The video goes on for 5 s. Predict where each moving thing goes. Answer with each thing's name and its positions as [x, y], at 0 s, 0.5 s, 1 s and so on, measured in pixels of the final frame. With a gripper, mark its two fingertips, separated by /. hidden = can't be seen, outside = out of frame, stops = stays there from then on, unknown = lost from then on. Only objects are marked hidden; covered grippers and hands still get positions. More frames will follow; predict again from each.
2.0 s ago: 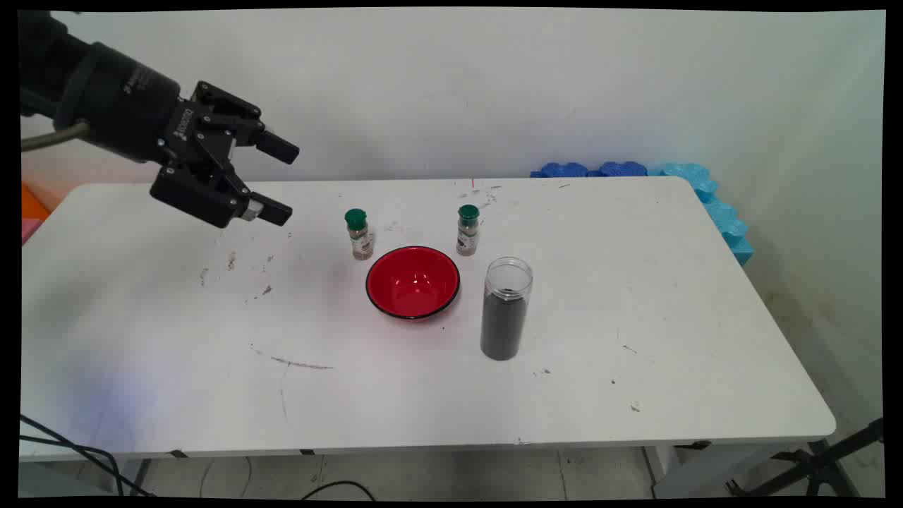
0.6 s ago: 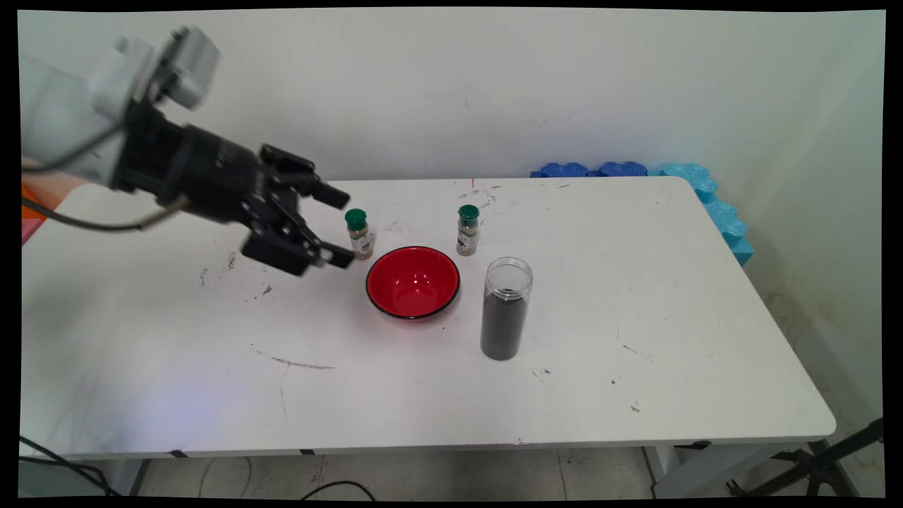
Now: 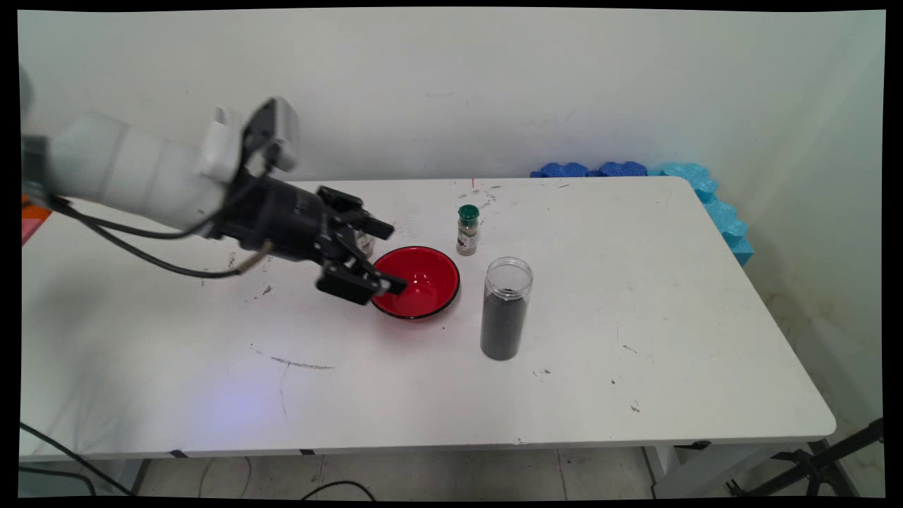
clear jar of black granules: [505, 308] [505, 308] [505, 308] [505, 308] [505, 308] [505, 308] [497, 306] [466, 290] [430, 284] [400, 285] [385, 301]
black two-finger gripper: [404, 288]/[392, 233] [443, 305]/[429, 251] [475, 316]/[461, 262] [496, 320]/[483, 267] [511, 316]/[498, 269] [518, 310]/[507, 277] [511, 308]/[500, 273] [478, 291]/[468, 252] [443, 280]/[434, 244] [412, 276]/[404, 248] [399, 281]/[393, 262]

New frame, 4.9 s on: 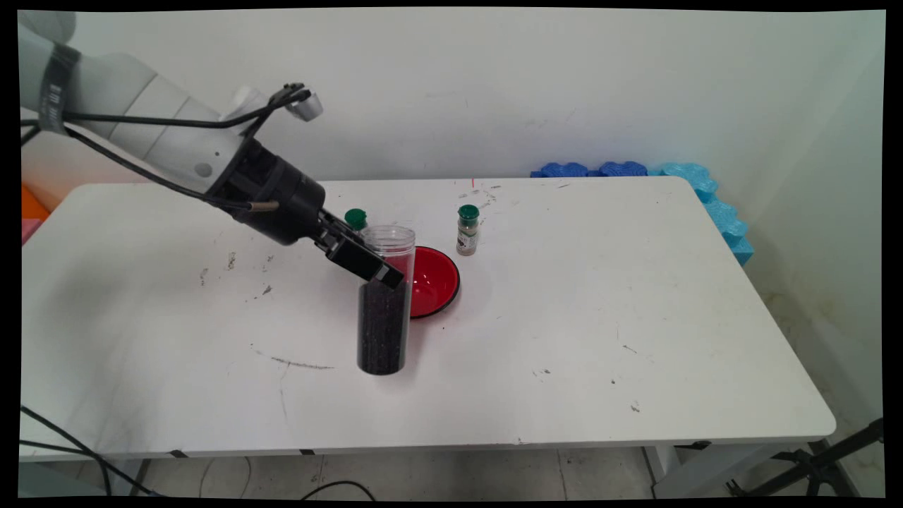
clear jar of black granules: [385, 299] [381, 310] [399, 314] [418, 317] [440, 312] [456, 302] [460, 291] [457, 282] [456, 273] [460, 262] [465, 251]
black two-finger gripper: [399, 281]/[394, 260] [397, 283]/[387, 275] [412, 281]/[390, 283] [428, 279]/[394, 289] [446, 270]/[408, 292] [458, 258]/[420, 290] [458, 248]/[422, 286] [453, 242]/[419, 282] [449, 235]/[418, 277] [450, 226]/[424, 270] [453, 217]/[430, 262]

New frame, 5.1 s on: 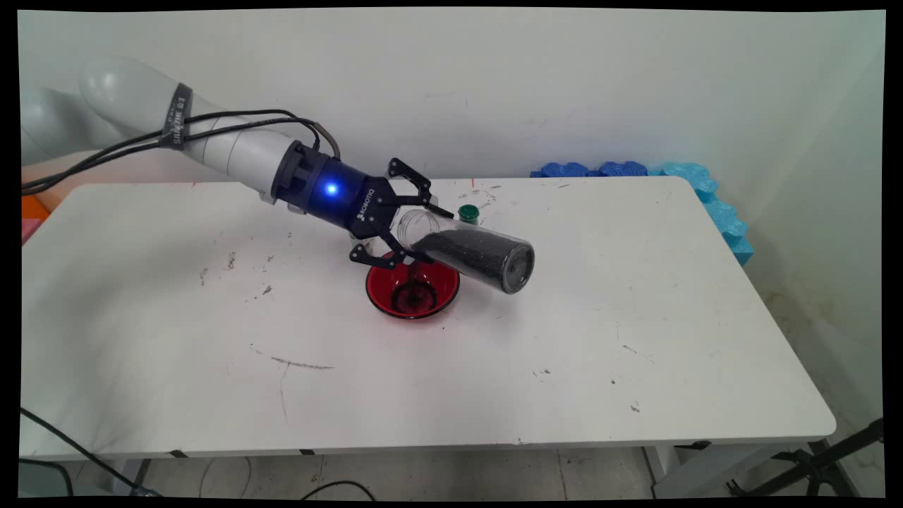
clear jar of black granules: [466, 250] [462, 255] [450, 270] [440, 276] [433, 271] [429, 261] [425, 251] [430, 238] [435, 236] [441, 243] [452, 270]
black two-finger gripper: [453, 216]/[430, 261] [450, 221]/[426, 266] [445, 233]/[416, 274] [438, 235]/[405, 268] [435, 232]/[404, 256] [433, 226]/[409, 241] [431, 220]/[414, 226] [437, 215]/[429, 206] [442, 224]/[435, 198] [448, 239]/[441, 201] [461, 269]/[452, 232]

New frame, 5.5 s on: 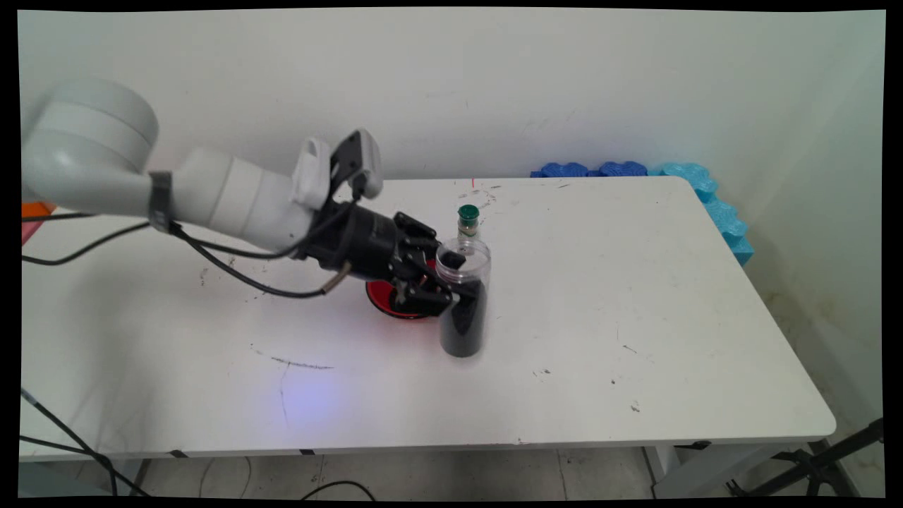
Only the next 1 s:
clear jar of black granules: [463, 295] [471, 315] [471, 325]
black two-finger gripper: [473, 298]/[463, 261] [481, 318]/[471, 281] [483, 332]/[470, 279]

